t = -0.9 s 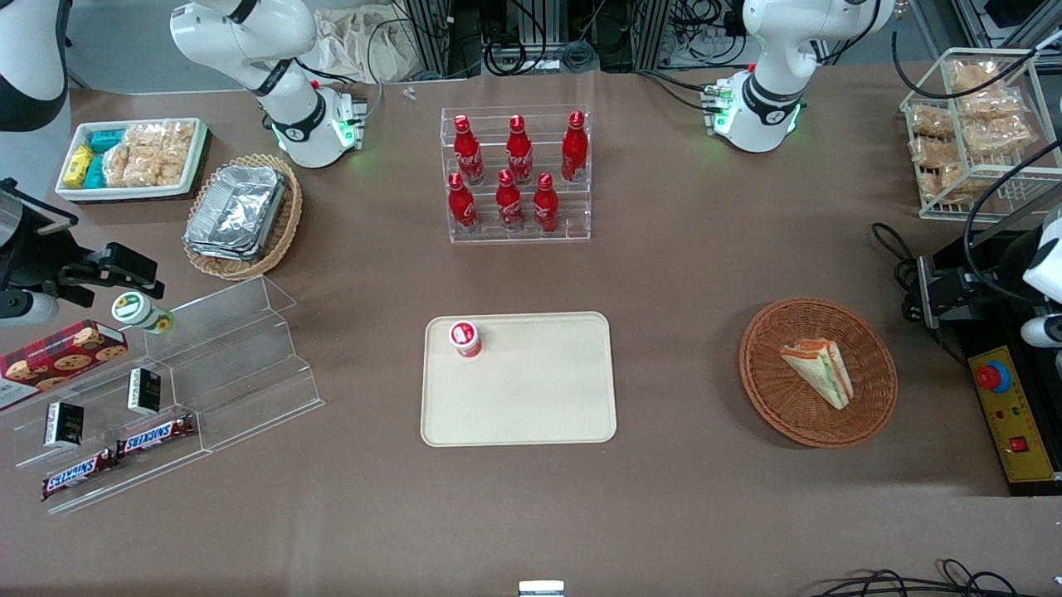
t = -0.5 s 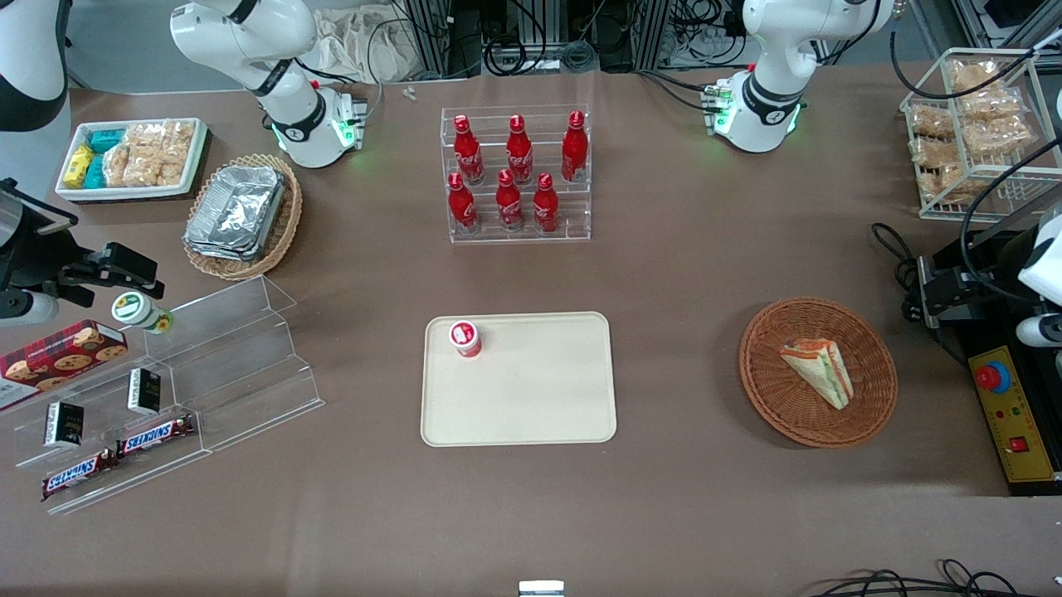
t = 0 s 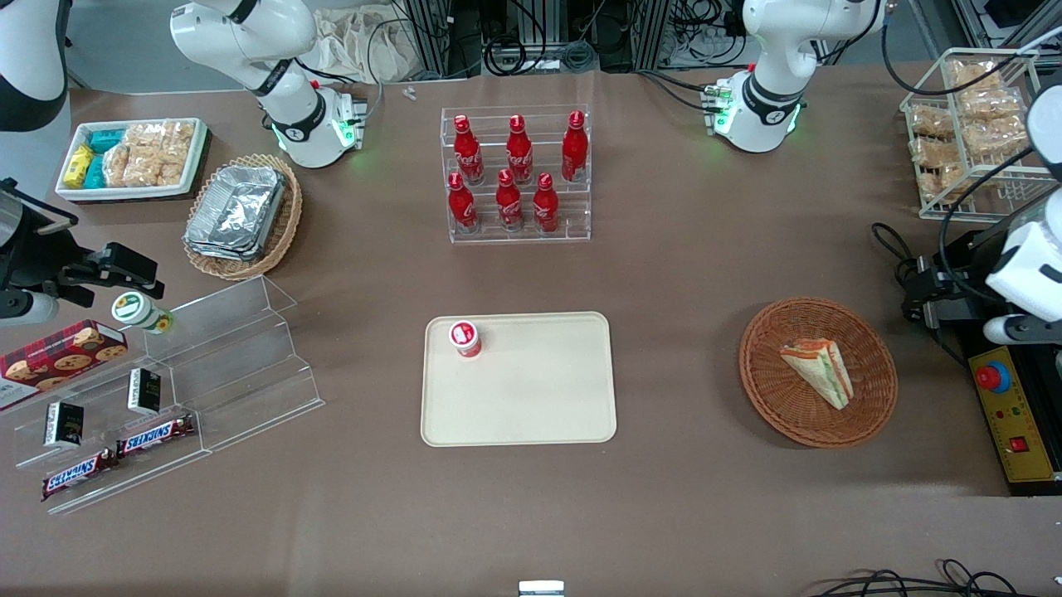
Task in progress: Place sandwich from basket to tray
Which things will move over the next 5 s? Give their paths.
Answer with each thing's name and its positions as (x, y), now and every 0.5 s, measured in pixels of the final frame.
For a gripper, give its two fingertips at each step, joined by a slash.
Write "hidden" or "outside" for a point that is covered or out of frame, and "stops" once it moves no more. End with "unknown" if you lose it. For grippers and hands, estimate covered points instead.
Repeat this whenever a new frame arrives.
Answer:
wrapped triangular sandwich: (820, 368) (820, 368) (820, 368) (820, 368) (820, 368) (820, 367) (830, 359) (847, 320) (822, 297) (739, 280) (673, 317)
gripper: (910, 305)/(977, 301) (873, 309)/(930, 301) (852, 346)/(899, 326) (832, 376)/(869, 349) (817, 382)/(851, 354) (813, 381)/(839, 358) (830, 374)/(837, 367) (870, 330)/(877, 324) (825, 310)/(834, 305) (736, 293)/(746, 291) (662, 307)/(672, 306)

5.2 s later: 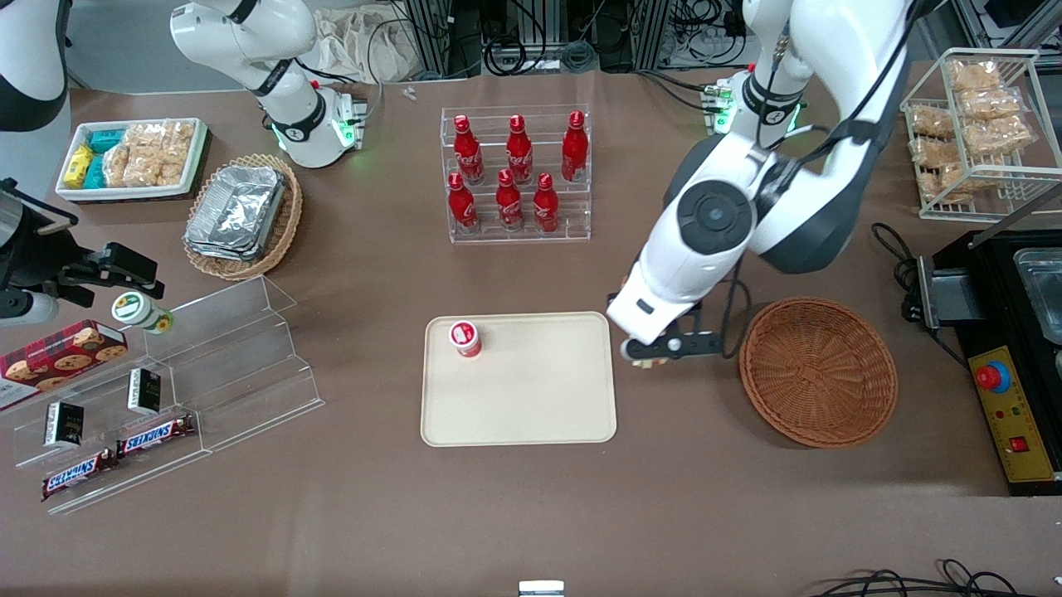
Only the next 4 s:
wrapped triangular sandwich: (654, 337) hidden hidden hidden hidden (581, 365) stops
gripper: (637, 321)/(646, 320) (604, 349)/(612, 349) (588, 364)/(596, 364) (580, 364)/(589, 364) (569, 367)/(603, 367) (609, 352)/(659, 349) (697, 328)/(754, 326) (797, 314)/(865, 309) unknown

